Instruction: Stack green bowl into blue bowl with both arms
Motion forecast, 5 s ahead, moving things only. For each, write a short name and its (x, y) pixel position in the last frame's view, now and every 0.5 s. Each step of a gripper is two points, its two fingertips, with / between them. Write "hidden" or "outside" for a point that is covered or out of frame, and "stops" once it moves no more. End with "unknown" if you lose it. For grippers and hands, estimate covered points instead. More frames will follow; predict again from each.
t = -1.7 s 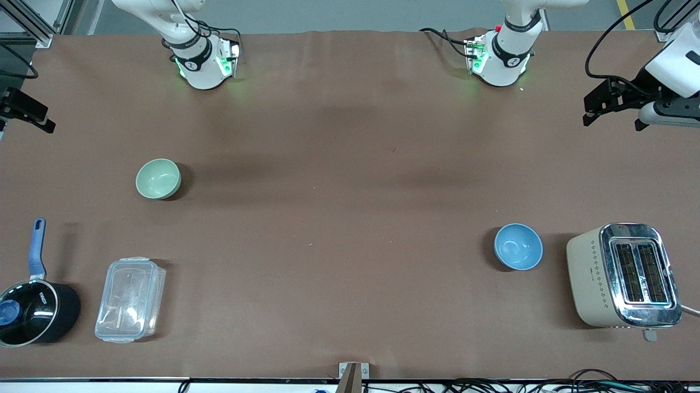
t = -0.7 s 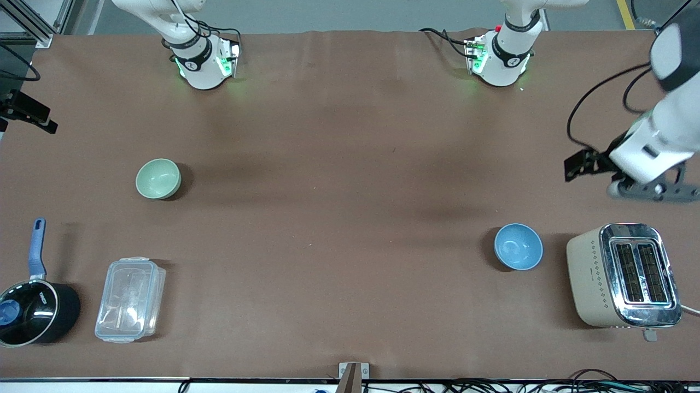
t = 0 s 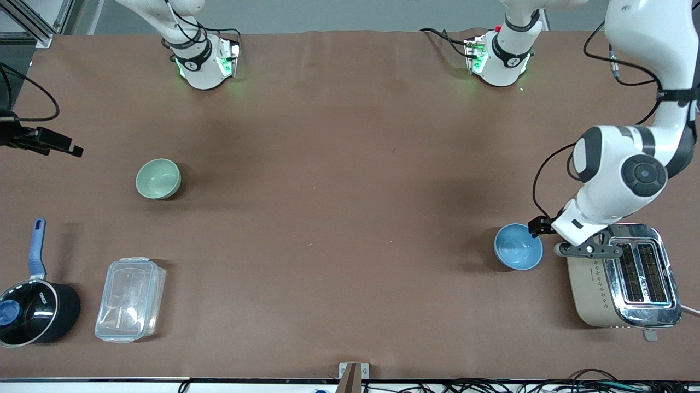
green bowl: (159, 179) (159, 179) (159, 179) (159, 179) (157, 179) (149, 180) (151, 178) (167, 173) (190, 169) (254, 173) (302, 182)
blue bowl: (517, 247) (517, 247) (517, 247) (508, 247) (464, 239) (394, 220) (351, 209) (343, 208) (336, 207) stops
robot's left gripper: (535, 235)/(569, 237) (526, 241)/(551, 243) (530, 243)/(545, 244) (534, 245)/(536, 245) (485, 243)/(486, 243) (408, 219)/(410, 218) (362, 203)/(364, 203) (353, 203)/(356, 203) (358, 226)/(380, 220) (437, 244)/(469, 232) (541, 210)/(583, 203)
robot's right gripper: (51, 152)/(81, 154) (90, 166)/(109, 164) (120, 176)/(131, 173) (132, 179)/(142, 177) (141, 180)/(143, 179) (140, 180)/(141, 180) (124, 180)/(124, 180) (128, 174)/(128, 174) (169, 164)/(170, 164) (230, 164)/(231, 164) (285, 170)/(287, 171)

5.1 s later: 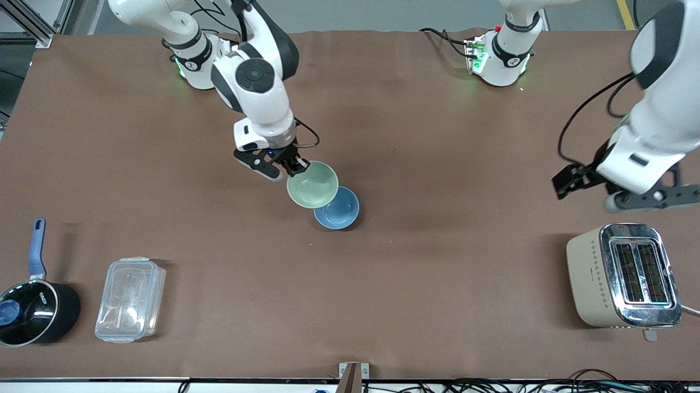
green bowl: (313, 184) (320, 192) (327, 200) (332, 207) stops
robot's left gripper: (561, 195)/(607, 190) (593, 157)/(641, 156) (580, 135)/(627, 135) stops
robot's right gripper: (292, 173)/(293, 174) (304, 183)/(305, 183) (311, 191)/(312, 192) (313, 195)/(314, 195) (313, 196)/(314, 197) (315, 194)/(316, 195) (314, 191)/(320, 194) (282, 177)/(308, 192) (190, 170)/(225, 183) (105, 158)/(144, 167) (19, 137)/(65, 143)

